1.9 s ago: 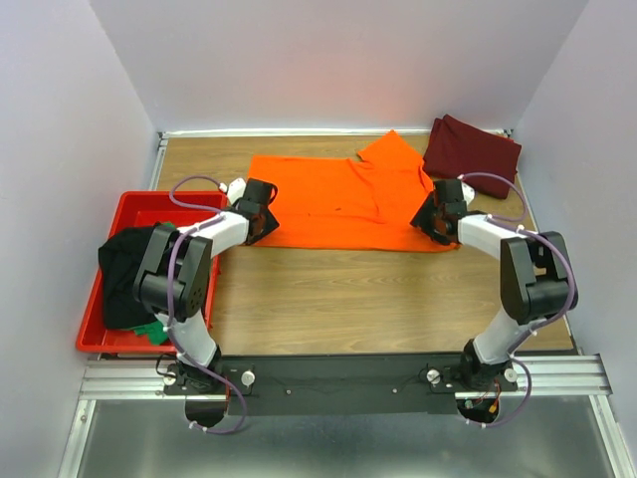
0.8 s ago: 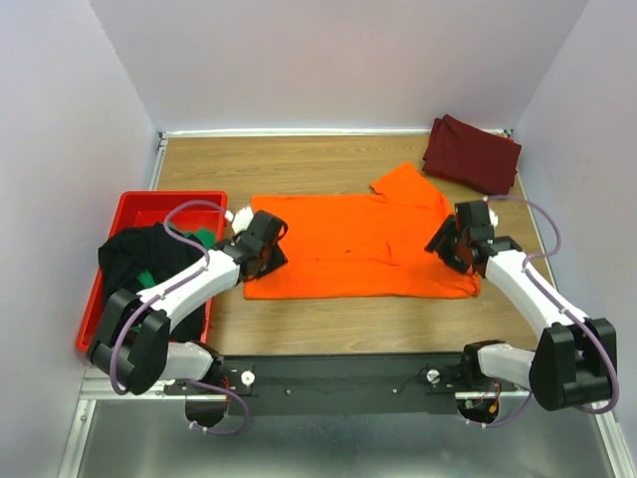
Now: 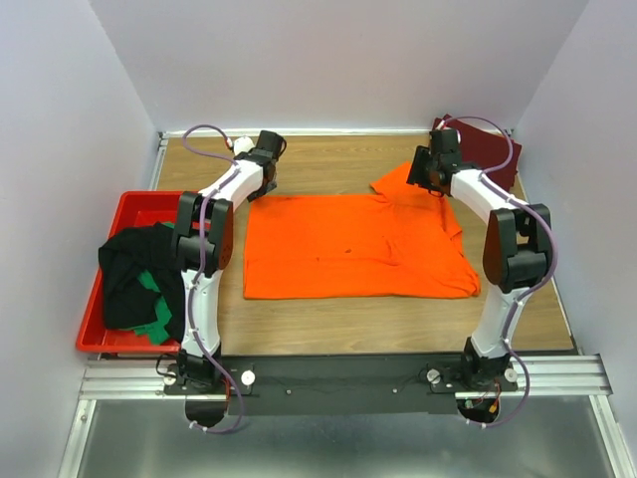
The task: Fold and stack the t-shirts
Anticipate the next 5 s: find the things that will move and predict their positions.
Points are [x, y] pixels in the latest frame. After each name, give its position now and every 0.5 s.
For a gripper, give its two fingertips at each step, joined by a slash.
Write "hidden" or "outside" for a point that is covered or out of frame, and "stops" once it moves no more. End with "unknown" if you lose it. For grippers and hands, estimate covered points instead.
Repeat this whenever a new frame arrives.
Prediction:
robot's left gripper: [248, 197]/[260, 190] [245, 200]/[256, 194] [248, 196]/[258, 190] [249, 197]/[258, 193] [253, 197]/[253, 197] [252, 198]/[252, 198] [252, 197]/[252, 197] [251, 197]/[251, 197] [250, 194]/[250, 194] [249, 194]/[249, 194] [247, 204]/[247, 204]
robot's right gripper: [410, 179]/[430, 185] [410, 178]/[430, 183] [409, 179]/[430, 184] [409, 179]/[429, 184] [409, 184]/[429, 187] [413, 175]/[433, 177] [414, 176]/[427, 177] [419, 177]/[419, 177] [427, 167]/[427, 167] [434, 179]/[434, 179] [442, 196]/[442, 196]

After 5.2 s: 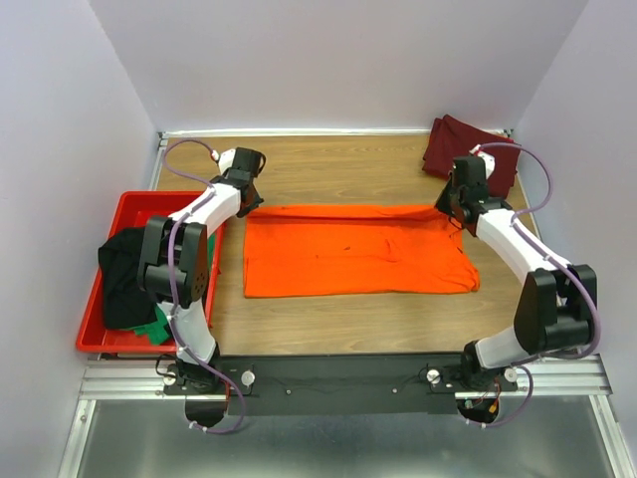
robot's left gripper: [246, 207]/[246, 207] [246, 221]/[246, 221] [246, 225]/[246, 225] [246, 230]/[246, 230] [245, 234]/[245, 234] [241, 238]/[252, 232] [268, 222]/[275, 219] [327, 228]/[334, 227] [376, 216]/[388, 216] [390, 233]/[404, 235] [400, 235]/[411, 237]
robot's right gripper: [444, 203]/[444, 203] [445, 223]/[445, 223] [446, 226]/[446, 226] [447, 235]/[447, 235] [447, 238]/[447, 238] [439, 236]/[457, 246] [428, 230]/[445, 237] [406, 224]/[423, 229] [418, 212]/[436, 220] [424, 211]/[443, 220] [426, 213]/[445, 221]

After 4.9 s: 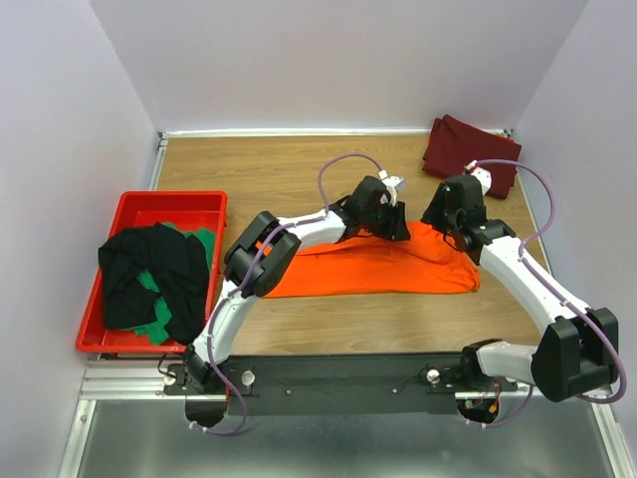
robot's left gripper: [400, 233]/[411, 236] [397, 244]/[403, 246] [397, 247]/[402, 249] [397, 245]/[403, 247] [398, 235]/[408, 238] [399, 226]/[409, 230] [401, 233]/[412, 237] [406, 234]/[409, 235] [397, 233]/[408, 238] [401, 236]/[411, 241] [405, 239]/[407, 240]
robot's right gripper: [426, 212]/[445, 221] [426, 213]/[445, 221] [427, 221]/[446, 229] [437, 236]/[455, 244] [438, 244]/[454, 252] [439, 244]/[453, 251] [440, 242]/[454, 249] [441, 239]/[455, 247] stops

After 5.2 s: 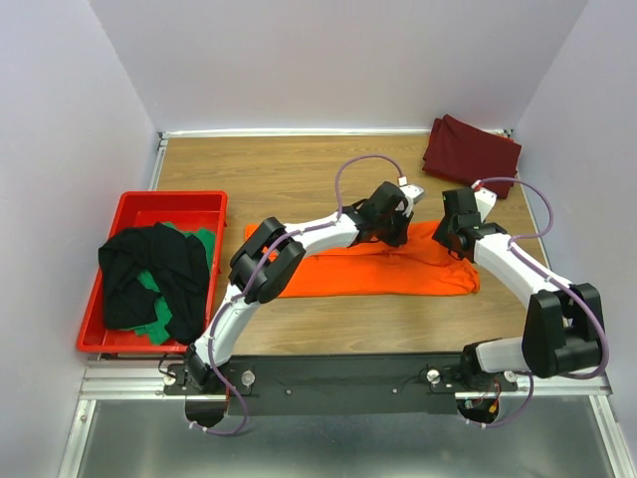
robot's left gripper: [406, 240]/[406, 240] [399, 247]/[399, 247] [399, 251]/[399, 251] [399, 262]/[399, 262] [396, 264]/[396, 264] [394, 267]/[394, 267] [393, 266]/[393, 266] [391, 267]/[391, 267] [387, 258]/[393, 263] [344, 263]/[347, 264] [337, 274]/[340, 275]
robot's right gripper: [442, 236]/[457, 243] [442, 236]/[456, 244] [442, 236]/[456, 244] [440, 236]/[455, 243] [434, 229]/[450, 238] [429, 235]/[443, 243] [436, 245]/[436, 245] [435, 262]/[435, 262] [425, 270]/[439, 279] [423, 247]/[438, 256] [411, 227]/[423, 235]

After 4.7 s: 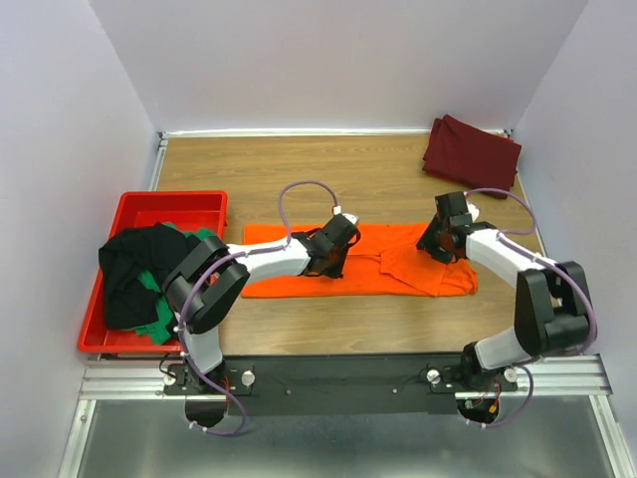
orange t-shirt: [359, 260] [349, 258] [338, 253] [336, 252] [336, 252] [341, 246] [352, 233] stops
robot's left gripper: [335, 271]/[337, 272] [347, 282]/[349, 283] [397, 266]/[400, 267] [356, 235]/[359, 235] [340, 274]/[342, 275] [360, 278]/[362, 279] [368, 260]/[376, 262] [321, 253]/[329, 253] [307, 290]/[317, 290] [315, 309]/[326, 309] [315, 316]/[326, 316]
robot's right gripper: [420, 247]/[434, 256] [394, 206]/[407, 213] [336, 173]/[350, 175] [335, 168]/[358, 169] [357, 189]/[379, 192] [358, 186]/[380, 188] [355, 174]/[378, 176] [375, 191]/[400, 197] [391, 282]/[410, 288] [391, 302]/[406, 309] [391, 308]/[403, 313]

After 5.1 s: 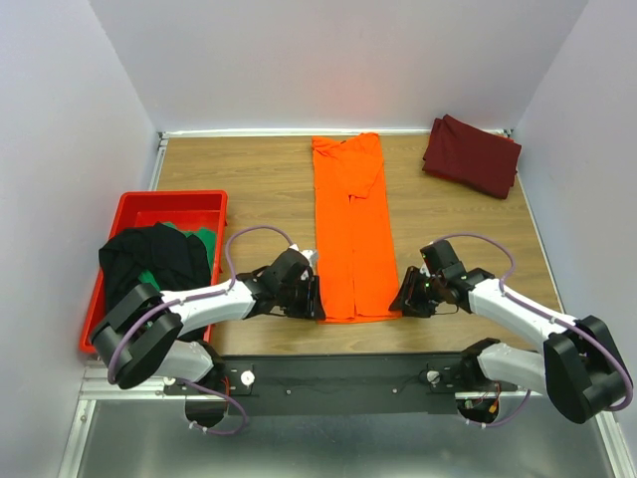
orange t-shirt: [354, 230] [354, 230] [354, 230] [354, 234] [354, 233] [352, 213] [353, 204] [355, 202] stops
robot's left gripper: [315, 317]/[326, 317] [317, 319]/[326, 319] [324, 320]/[324, 320] [325, 327]/[325, 327] [332, 305]/[332, 305] [327, 249]/[327, 249] [327, 217]/[327, 217] [325, 213]/[325, 213] [319, 209]/[328, 208] [318, 200]/[319, 200] [336, 209]/[336, 209]
robot's right gripper: [390, 308]/[403, 314] [392, 310]/[402, 314] [397, 314]/[399, 315] [393, 319]/[393, 319] [392, 297]/[392, 297] [377, 236]/[377, 236] [387, 214]/[387, 214] [388, 206]/[388, 206] [385, 196]/[393, 198] [381, 185]/[400, 192] [376, 200]/[393, 206]

